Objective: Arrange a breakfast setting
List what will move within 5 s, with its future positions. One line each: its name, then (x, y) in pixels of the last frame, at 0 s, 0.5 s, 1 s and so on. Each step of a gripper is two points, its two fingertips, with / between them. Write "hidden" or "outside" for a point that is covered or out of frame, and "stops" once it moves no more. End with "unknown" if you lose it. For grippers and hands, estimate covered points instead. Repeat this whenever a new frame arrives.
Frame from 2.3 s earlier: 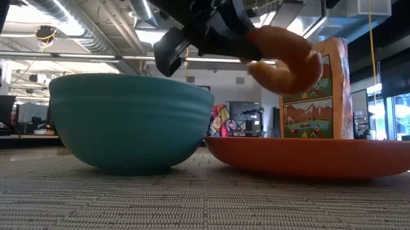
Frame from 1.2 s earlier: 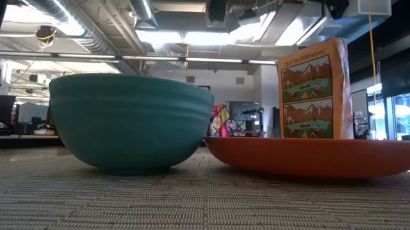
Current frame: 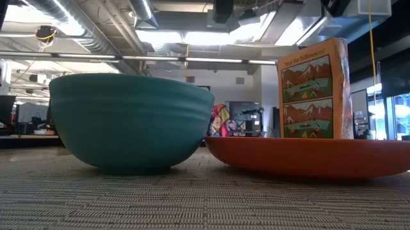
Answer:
bagel half: hidden (305, 38) (283, 107) hidden hidden hidden hidden hidden hidden hidden hidden
robot's left gripper: outside (241, 40)/(237, 60) (218, 37)/(220, 46) (214, 37)/(219, 40) (202, 24)/(209, 25) (207, 39)/(213, 38) (215, 32)/(222, 29) (215, 34)/(222, 32) (214, 37)/(220, 35) (214, 38)/(220, 35) outside
robot's right gripper: outside (312, 26)/(311, 27) (285, 89)/(285, 89) (271, 113)/(272, 115) (310, 60)/(307, 72) outside outside outside outside outside outside

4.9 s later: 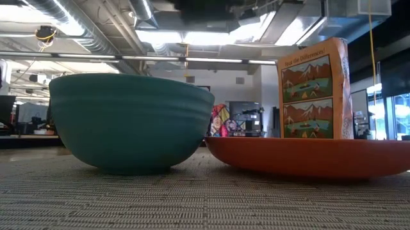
dark red apple: hidden hidden (324, 18) (314, 24) (315, 27) (314, 30) (314, 37) (313, 36) (313, 34) (309, 33) (305, 32)
robot's left gripper: (235, 17)/(241, 5) outside outside outside outside outside (317, 9)/(320, 2) (318, 7)/(320, 2) outside outside outside
robot's right gripper: outside outside/(343, 6) (313, 4)/(310, 15) (299, 22)/(298, 29) (301, 20)/(297, 28) (301, 21)/(297, 29) (299, 33)/(296, 39) (295, 29)/(294, 36) (294, 28)/(294, 35) (292, 27)/(293, 33) (290, 25)/(292, 31)

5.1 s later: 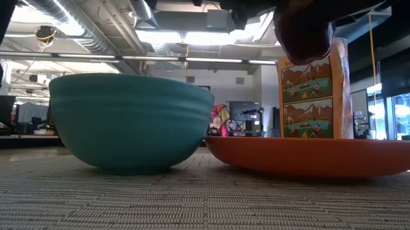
dark red apple: (304, 32) (303, 28) (304, 22) (304, 22) (303, 21) (303, 18) (303, 17) (301, 16) (300, 15) (307, 43) (363, 40)
robot's left gripper: outside (299, 7)/outside outside outside outside outside outside outside outside outside (329, 18)/(330, 18)
robot's right gripper: (290, 25)/(292, 30) (290, 23)/(292, 29) (286, 18)/(291, 24) (285, 16)/(290, 23) (288, 19)/(290, 26) (288, 8)/(285, 18) (290, 8)/(284, 18) (287, 4)/(282, 14) (285, 4)/(282, 13) (301, 10)/(289, 28) outside/(359, 49)

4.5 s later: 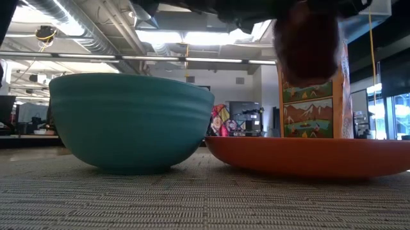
dark red apple: (307, 43) (363, 40) (373, 87) (361, 106) (357, 113) (362, 114) stops
robot's left gripper: outside (329, 18)/(330, 18) (358, 38)/(358, 37) (349, 71)/(349, 71) (342, 77)/(342, 77) (341, 75)/(345, 74) (310, 18)/(316, 4) (204, 41)/(206, 34) (155, 46)/(158, 41) (154, 75)/(158, 72) (23, 1)/outside
robot's right gripper: (301, 10)/(289, 28) outside/(359, 49) outside/(376, 44) outside/(374, 47) outside/(373, 47) outside/(373, 48) (372, 16)/(350, 32) (339, 54)/(337, 57) (269, 46)/(276, 56) (238, 54)/(247, 61) (241, 69)/(248, 71)

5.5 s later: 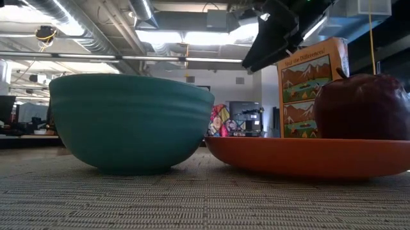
translucent teal cup: hidden hidden hidden hidden (95, 49) (128, 74) (135, 86) stops
robot's left gripper: outside outside outside outside (83, 54)/(83, 53) (127, 76)/(127, 76) (132, 78)/(132, 77) (144, 70)/(144, 66) (158, 26)/(160, 23) (171, 76)/(174, 74) (167, 90)/(170, 89)
robot's right gripper: (244, 68)/(252, 71) (249, 85)/(258, 85) (249, 84)/(258, 85) (244, 80)/(254, 81) (245, 73)/(255, 75) (258, 72)/(267, 74) (255, 61)/(264, 66) (249, 14)/(258, 22) (219, 27)/(225, 41) (204, 54)/(212, 64) (189, 63)/(200, 72)

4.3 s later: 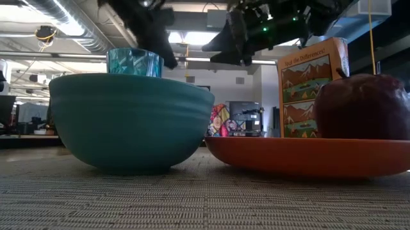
robot's left gripper: (173, 65)/(176, 63) (168, 85)/(172, 84) (167, 94)/(170, 93) (169, 95)/(173, 94) (170, 100)/(172, 99) (175, 94)/(177, 93) (171, 95)/(177, 95) (171, 97)/(177, 97) (176, 96)/(179, 95) (178, 105)/(181, 104) (183, 102)/(185, 101)
robot's right gripper: (202, 48)/(210, 59) (193, 69)/(204, 77) (189, 63)/(200, 72) (189, 63)/(200, 72) (189, 63)/(200, 72) (189, 65)/(200, 74) (189, 64)/(200, 74) (189, 64)/(200, 73) (189, 61)/(199, 70) stops

